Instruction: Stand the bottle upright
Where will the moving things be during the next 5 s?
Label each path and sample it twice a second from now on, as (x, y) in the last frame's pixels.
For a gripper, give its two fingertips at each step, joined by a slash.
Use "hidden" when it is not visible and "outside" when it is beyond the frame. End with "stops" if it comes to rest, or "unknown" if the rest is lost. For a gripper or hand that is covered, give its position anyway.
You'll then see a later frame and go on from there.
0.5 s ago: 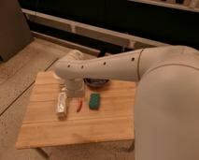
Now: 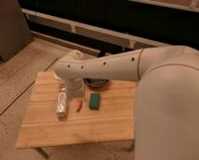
robot's right gripper: (70, 106)/(89, 103) (70, 106)/(89, 103) (70, 106)/(89, 103) (70, 103)/(90, 100) (70, 88)/(88, 85) (69, 86)/(87, 84) (61, 81)/(77, 81) (57, 83)/(73, 82) (49, 92)/(64, 88) (46, 92)/(61, 87) (47, 87)/(62, 81)

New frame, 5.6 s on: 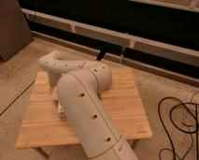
clear plastic bottle: (62, 104) (62, 104) hidden hidden (53, 96) (54, 95) (48, 89) (43, 84) (48, 88) (49, 90) (50, 91)
robot's right gripper: (52, 94)/(67, 91) (57, 94)/(67, 92) (60, 93)/(61, 92) (52, 85)/(53, 85) (45, 84)/(46, 84) (42, 83)/(43, 82) (40, 82)/(41, 81) (32, 74)/(33, 73) (39, 79)/(39, 78) (38, 84)/(42, 78) (36, 91)/(46, 75)

